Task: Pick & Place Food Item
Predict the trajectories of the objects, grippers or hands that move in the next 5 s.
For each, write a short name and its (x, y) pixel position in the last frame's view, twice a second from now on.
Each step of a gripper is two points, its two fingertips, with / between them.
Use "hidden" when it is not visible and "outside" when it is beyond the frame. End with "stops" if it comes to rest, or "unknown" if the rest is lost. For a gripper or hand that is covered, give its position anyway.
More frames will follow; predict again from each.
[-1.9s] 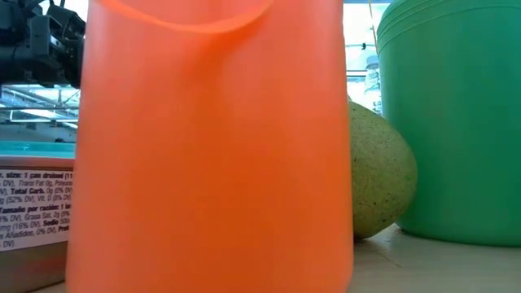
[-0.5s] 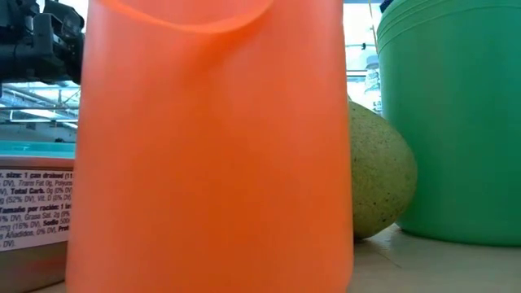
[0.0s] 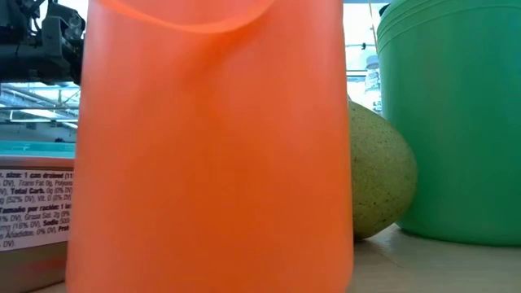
left gripper: (155, 69)/(138, 69) (155, 72)/(138, 72) (159, 77)/(142, 77) (167, 94)/(142, 98) (175, 110)/(138, 114) (200, 118)/(151, 122) (221, 118)/(168, 122) (221, 115)/(168, 119) (206, 107)/(153, 112) (190, 111)/(139, 115) (178, 117)/(129, 121)
right gripper: (395, 55)/(407, 55) (399, 53)/(411, 53) (391, 53)/(403, 53) (357, 52)/(360, 55) (340, 62)/(344, 65) (339, 59)/(343, 62) (336, 62)/(341, 66) (316, 73)/(323, 78) (277, 76)/(287, 80) (246, 68)/(260, 72) (233, 65)/(251, 69)

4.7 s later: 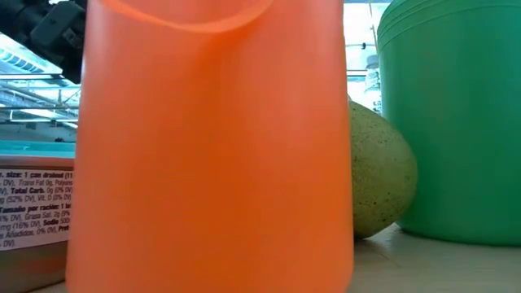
left gripper: (183, 114)/(134, 118) (174, 118)/(125, 123) (167, 122)/(118, 126) (163, 126)/(114, 130) (163, 126)/(114, 130) (163, 126)/(114, 130) (165, 134)/(112, 139) (168, 143)/(109, 150) (170, 153)/(106, 161) (172, 151)/(107, 159) (174, 146)/(109, 154)
right gripper: (236, 65)/(252, 69) (232, 65)/(250, 69) (228, 65)/(248, 69) (244, 77)/(265, 81) (261, 90)/(286, 94) (264, 93)/(288, 97) (263, 94)/(288, 98) (262, 94)/(287, 98) (261, 94)/(285, 98) (263, 97)/(289, 101) (266, 102)/(293, 106)

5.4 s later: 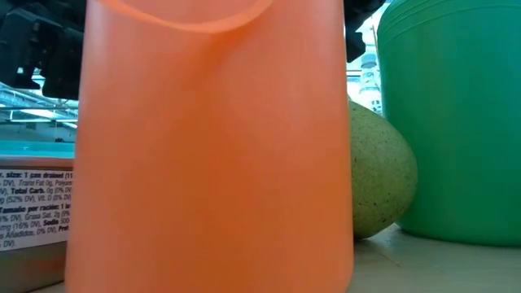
left gripper: (175, 142)/(110, 151) (173, 147)/(107, 155) (176, 158)/(111, 166) (184, 165)/(119, 173) (192, 167)/(129, 175) (198, 167)/(137, 175) (207, 167)/(146, 175) (212, 167)/(151, 175) (201, 172)/(140, 182) (183, 181)/(122, 193) (174, 183)/(111, 195)
right gripper: (269, 106)/(297, 110) (269, 106)/(297, 110) (266, 106)/(295, 110) (257, 98)/(286, 103) (250, 91)/(278, 95) (248, 87)/(277, 91) (248, 85)/(277, 90) (251, 85)/(279, 90) (256, 94)/(285, 98) (263, 107)/(292, 111) (265, 110)/(293, 114)

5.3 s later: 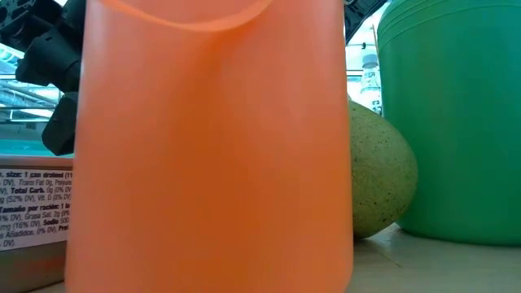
orange plastic pitcher: (212, 142) (198, 140) (184, 138) stops
green pear: (353, 166) (366, 162) (376, 165) stops
flat tin with nutrition label: (34, 220) (34, 220) (12, 224) stops
round metal can: hidden hidden (10, 149) (8, 150) (8, 150) (8, 150) (8, 150) (8, 150) (13, 124) (20, 85) hidden
left gripper: (171, 183)/(106, 195) (183, 179)/(122, 187) (180, 151)/(113, 160) (170, 123)/(99, 131) (156, 109)/(82, 118) (141, 118)/(64, 127) (118, 136)/(39, 142) (90, 159)/(8, 163) (79, 138)/(18, 140) (81, 94)/(20, 94) outside
right gripper: (265, 110)/(293, 114) (269, 110)/(297, 114) (273, 110)/(301, 114) (273, 110)/(301, 114) (275, 111)/(302, 115) (279, 113)/(304, 117) stops

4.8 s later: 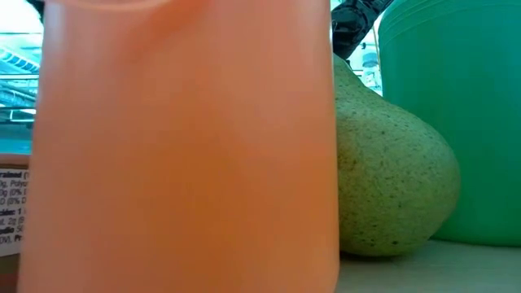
left gripper: outside outside outside outside outside outside (182, 101)/(116, 105) (186, 78)/(122, 82) (163, 62)/(103, 66) (145, 49)/(94, 53) (138, 50)/(94, 55)
right gripper: (281, 114)/(305, 118) (281, 114)/(305, 118) (281, 114)/(305, 118) (281, 114)/(305, 118) (281, 114)/(305, 118) (281, 114)/(305, 118) (281, 108)/(305, 112) (282, 75)/(305, 79) (303, 26)/(320, 30) (370, 7)/(375, 10) (351, 32)/(354, 36)

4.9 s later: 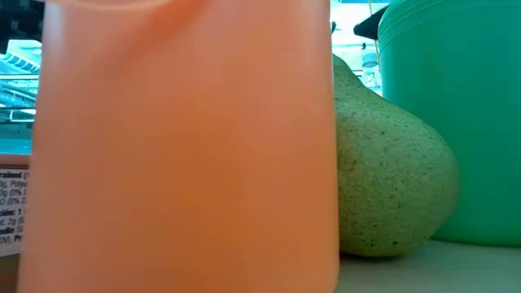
left gripper: (138, 49)/(94, 53) (134, 57)/(98, 61) (131, 60)/(103, 63) (130, 61)/(107, 63) (130, 61)/(109, 63) (130, 62)/(112, 64) stops
right gripper: (353, 29)/(356, 33) (343, 41)/(345, 46) (341, 50)/(343, 55) (339, 46)/(341, 51) (337, 33)/(339, 39) (363, 38)/(369, 43) (392, 46)/(401, 50) (399, 49)/(408, 53) (402, 49)/(411, 53) (401, 49)/(409, 53) (397, 50)/(405, 54)

